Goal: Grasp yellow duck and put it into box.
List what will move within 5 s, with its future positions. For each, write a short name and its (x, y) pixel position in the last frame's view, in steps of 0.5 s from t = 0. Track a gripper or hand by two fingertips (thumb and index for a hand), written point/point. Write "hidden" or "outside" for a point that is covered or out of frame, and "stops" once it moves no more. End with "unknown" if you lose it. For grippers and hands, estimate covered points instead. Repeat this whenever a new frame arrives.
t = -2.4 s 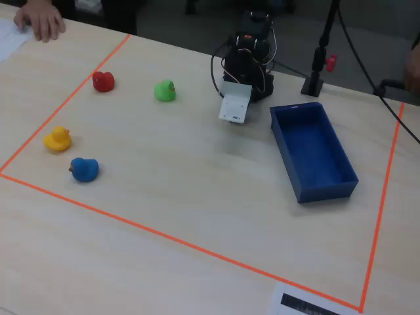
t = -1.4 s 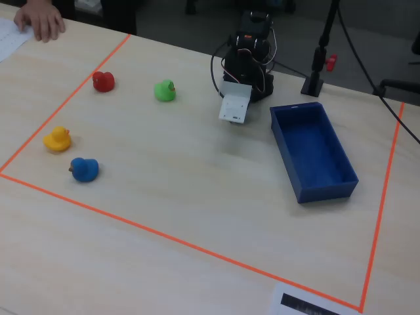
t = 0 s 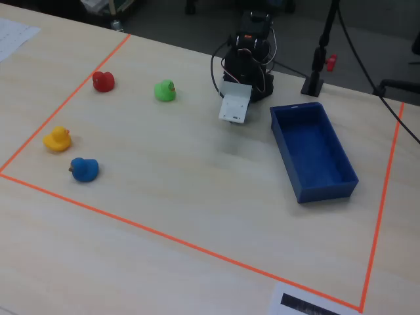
hand on the left: outside outside outside outside outside outside (7, 24)/(28, 34) (1, 30)/(27, 45) stops
hand on the right: outside outside outside outside outside outside outside outside (419, 164)/(417, 175) (419, 172)/(419, 186) (419, 175)/(413, 188)
gripper: (233, 123)/(233, 123) (233, 123)/(233, 123) (233, 124)/(233, 124) (223, 129)/(223, 129) (187, 117)/(187, 117) (115, 116)/(115, 116) (89, 126)/(89, 126) (70, 117)/(72, 123) (66, 122)/(68, 132) (52, 127)/(52, 137) (56, 132)/(56, 139)

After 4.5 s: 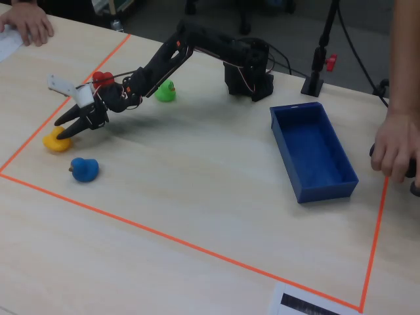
yellow duck: (58, 140) (56, 138) (56, 137) (111, 132) (179, 127) (257, 109) (304, 121) (316, 138) (318, 143) stops
hand on the right: (419, 172)/(419, 186) (419, 175)/(413, 188) (419, 164)/(415, 174) outside outside outside outside outside outside outside outside
gripper: (52, 127)/(52, 137) (56, 132)/(56, 139) (57, 133)/(57, 135) (67, 121)/(67, 122) (175, 125)/(177, 126) (261, 99)/(265, 99) (301, 111)/(305, 111) (312, 143)/(322, 145) (291, 135)/(298, 137) (216, 126)/(216, 126) (229, 130)/(229, 130)

